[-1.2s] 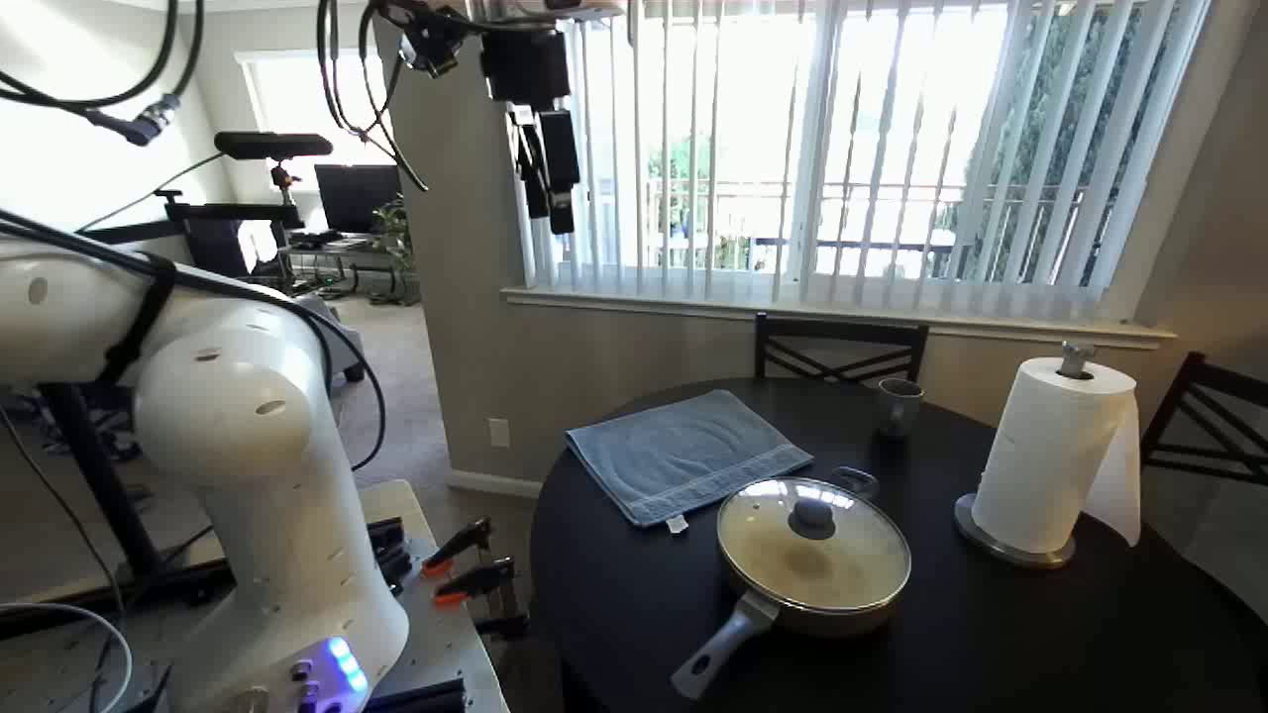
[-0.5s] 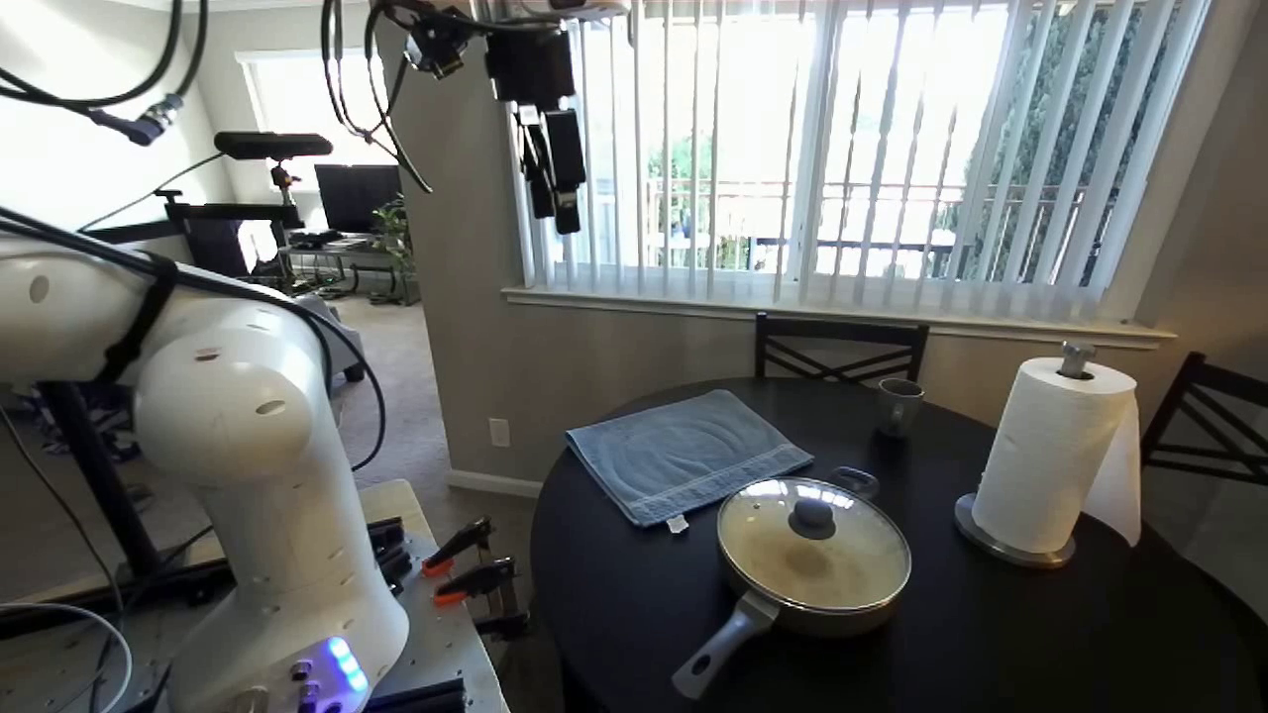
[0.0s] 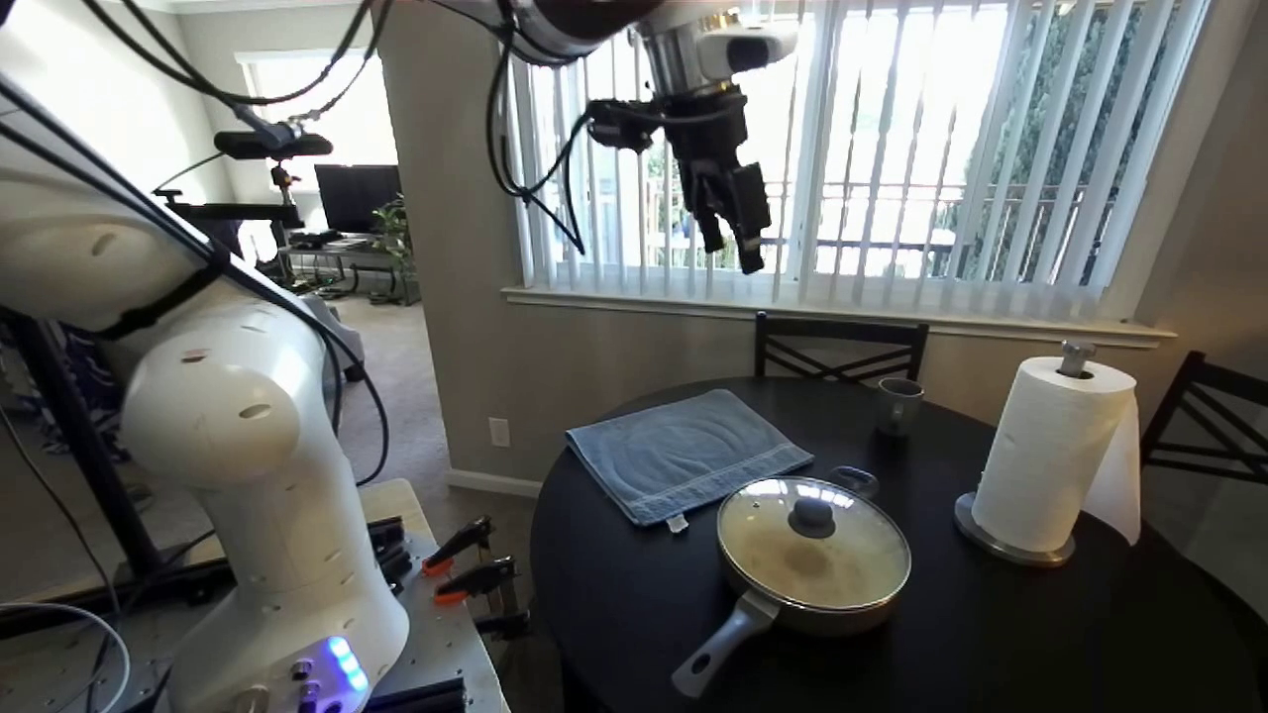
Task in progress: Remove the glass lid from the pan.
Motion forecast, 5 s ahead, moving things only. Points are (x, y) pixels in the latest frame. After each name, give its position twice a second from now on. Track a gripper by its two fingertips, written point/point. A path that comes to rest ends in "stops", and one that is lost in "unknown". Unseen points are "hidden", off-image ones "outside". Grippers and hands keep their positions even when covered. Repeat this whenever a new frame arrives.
gripper: (750, 270)/(716, 252) (819, 367)/(779, 351) (809, 400)/(781, 373) (812, 400)/(784, 373) (818, 434)/(792, 404) (797, 493)/(774, 457) (803, 519)/(780, 482) (812, 536)/(792, 495) (823, 540)/(805, 496) stops

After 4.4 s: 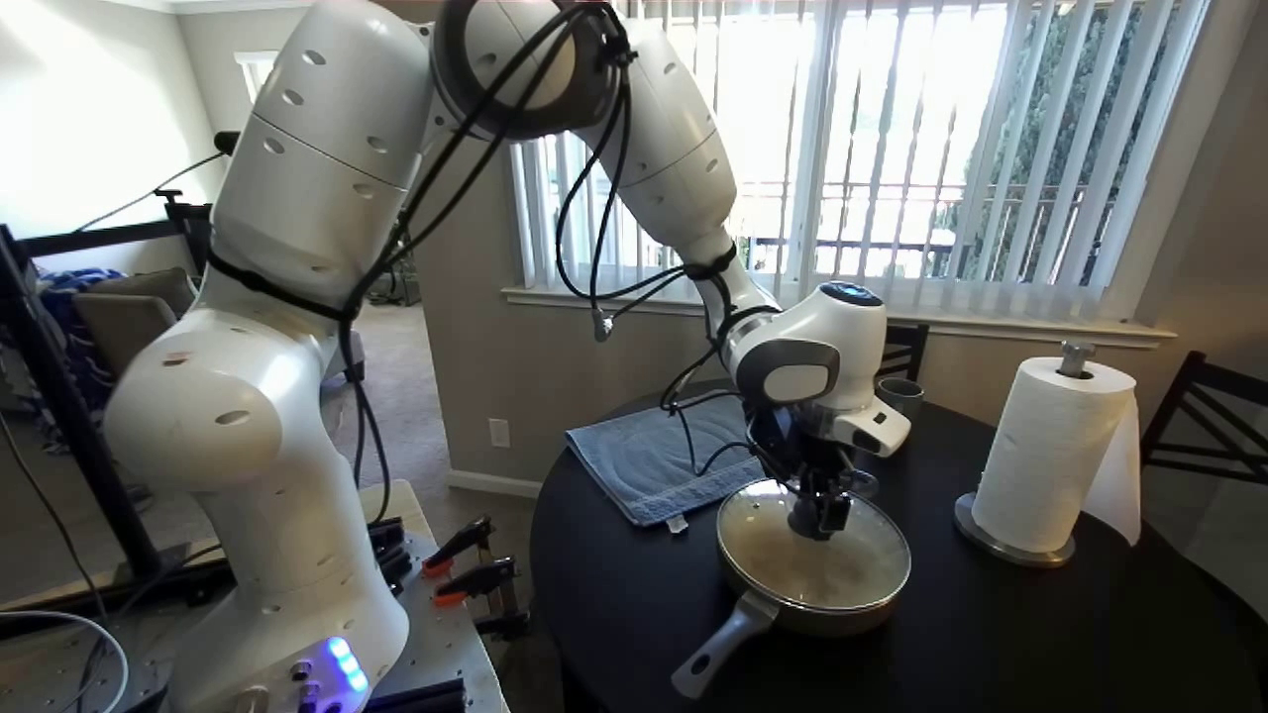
glass lid with dark knob: (812, 543) (809, 544) (805, 545) (778, 500) (747, 449) (729, 432) (715, 427) (710, 438) (709, 452) stops
gripper: (820, 538)/(806, 501) (821, 533)/(809, 505) (813, 534)/(802, 507) (796, 506)/(782, 481) (765, 438)/(743, 427) (733, 405)/(709, 399) (732, 415)/(707, 407) (713, 416)/(691, 407) (722, 447)/(702, 435) stops

